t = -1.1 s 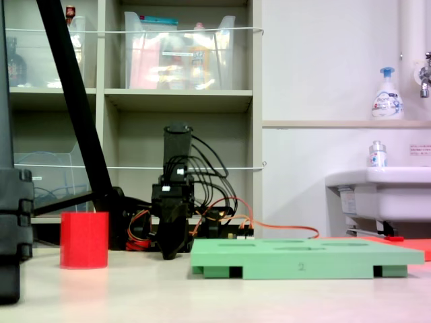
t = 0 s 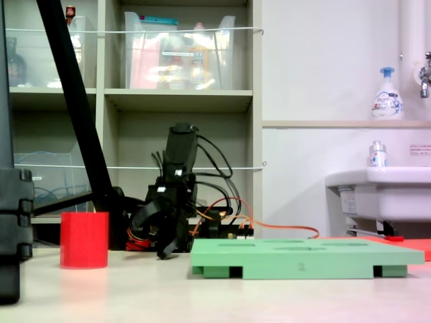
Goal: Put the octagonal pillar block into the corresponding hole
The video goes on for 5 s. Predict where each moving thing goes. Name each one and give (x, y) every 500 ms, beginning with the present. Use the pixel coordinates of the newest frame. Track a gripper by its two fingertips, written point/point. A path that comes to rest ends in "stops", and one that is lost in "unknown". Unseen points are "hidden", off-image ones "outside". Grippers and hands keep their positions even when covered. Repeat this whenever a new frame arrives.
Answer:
red octagonal pillar block: (84, 240) (84, 240) (84, 240) (84, 240) (84, 240) (84, 240) (86, 239) (90, 237) (127, 217) (215, 170) (286, 184)
gripper: (162, 288)/(167, 269) (158, 258)/(170, 254) (151, 188)/(167, 173) (138, 179)/(156, 174) (126, 196)/(135, 205) (123, 207)/(129, 224) (124, 220)/(127, 236) (126, 222)/(128, 238) (133, 203)/(139, 208) (183, 175)/(227, 170) (251, 180)/(298, 176)

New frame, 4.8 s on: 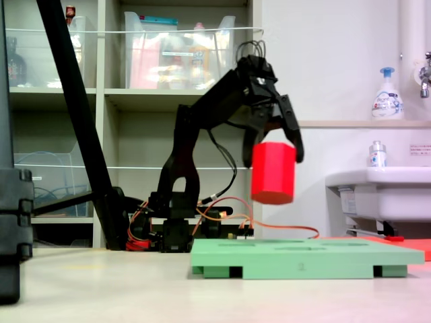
red octagonal pillar block: (273, 173) (305, 200) (326, 207) (337, 217) (344, 227) (346, 238) stops
gripper: (228, 175)/(275, 172) (259, 197)/(306, 195) (280, 207)/(325, 203) (296, 222)/(340, 216) (297, 230)/(342, 224) (300, 241)/(346, 234) (275, 217)/(348, 206) (205, 113)/(263, 71) (158, 122)/(167, 83) (166, 258)/(170, 223) (178, 289)/(176, 270)

